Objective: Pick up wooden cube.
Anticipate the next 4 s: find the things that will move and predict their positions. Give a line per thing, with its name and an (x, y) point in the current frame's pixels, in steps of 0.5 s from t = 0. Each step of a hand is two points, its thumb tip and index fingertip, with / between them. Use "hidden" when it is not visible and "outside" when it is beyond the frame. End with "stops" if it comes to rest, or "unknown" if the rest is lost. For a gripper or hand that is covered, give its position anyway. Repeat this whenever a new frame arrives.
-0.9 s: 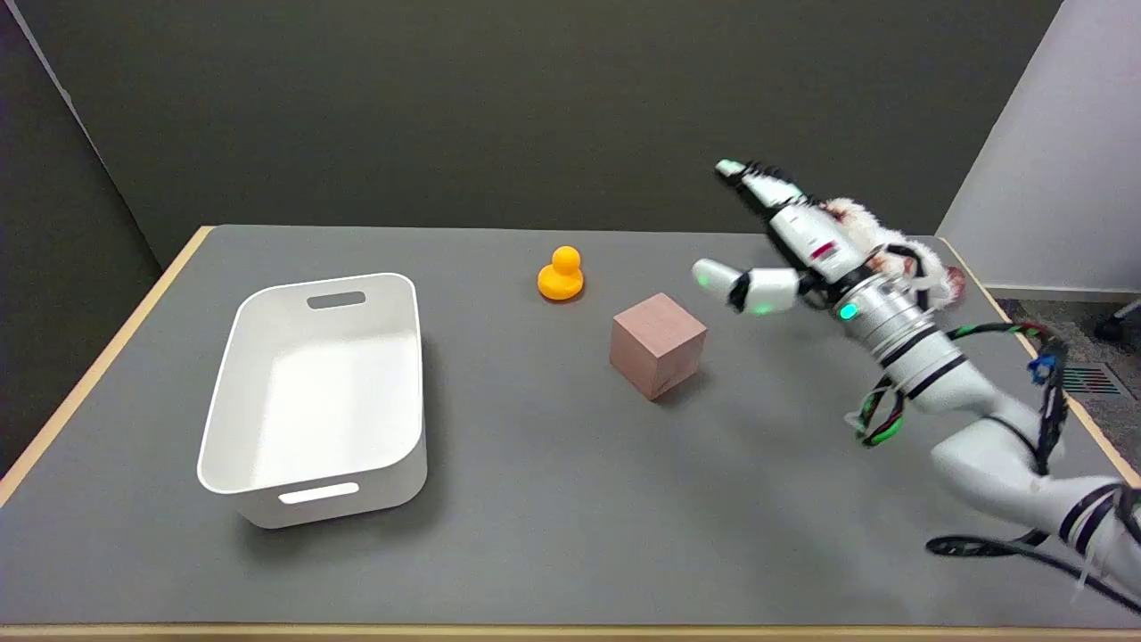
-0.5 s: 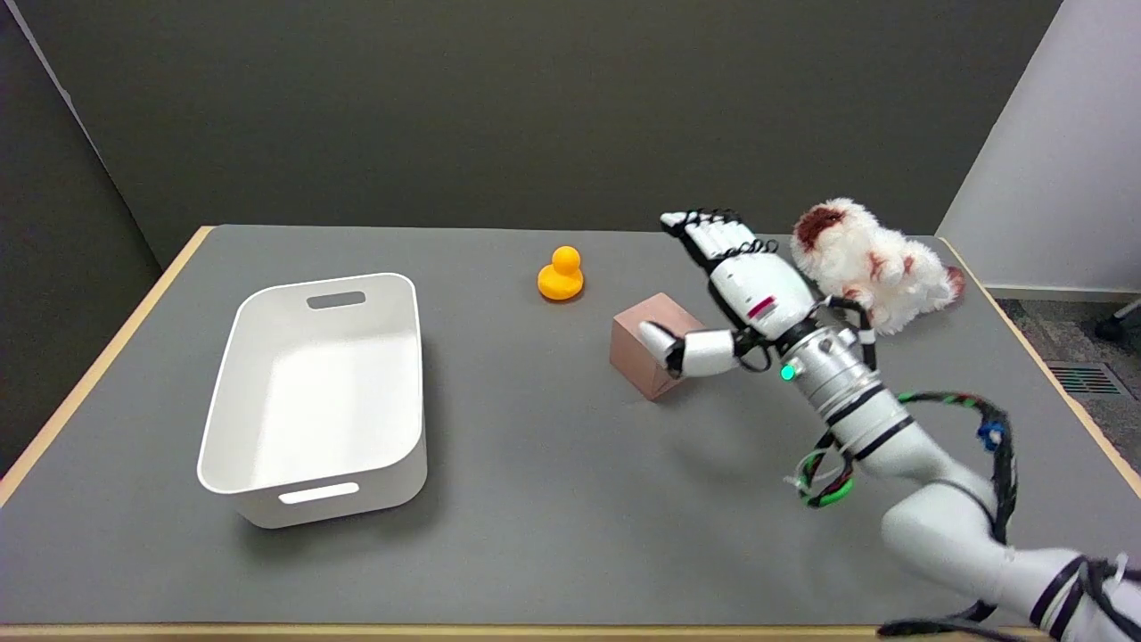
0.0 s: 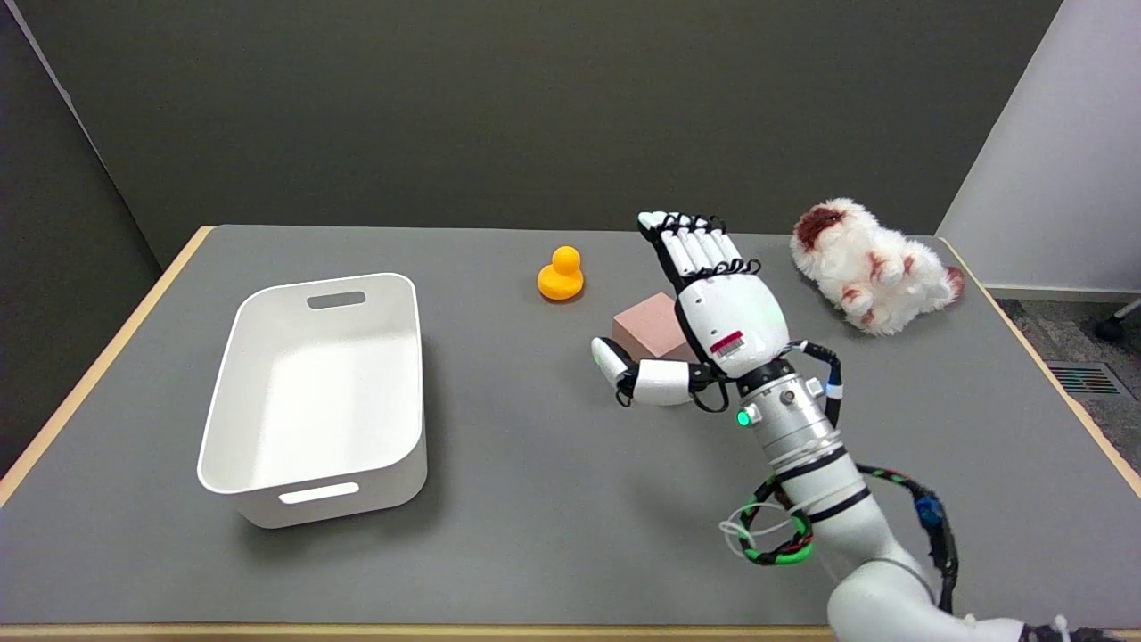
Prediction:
pinkish wooden cube: (658, 346) (658, 346) (658, 346) (658, 346) (658, 346) (658, 346) (652, 343) (642, 335) (646, 323)
white five-fingered robot hand: (597, 344)/(644, 219) (593, 358)/(654, 247) (581, 365)/(653, 261) (598, 343)/(676, 242) (613, 344)/(690, 254) (613, 358)/(688, 280) (621, 360)/(675, 283) (608, 363)/(665, 285) (604, 345)/(662, 275)

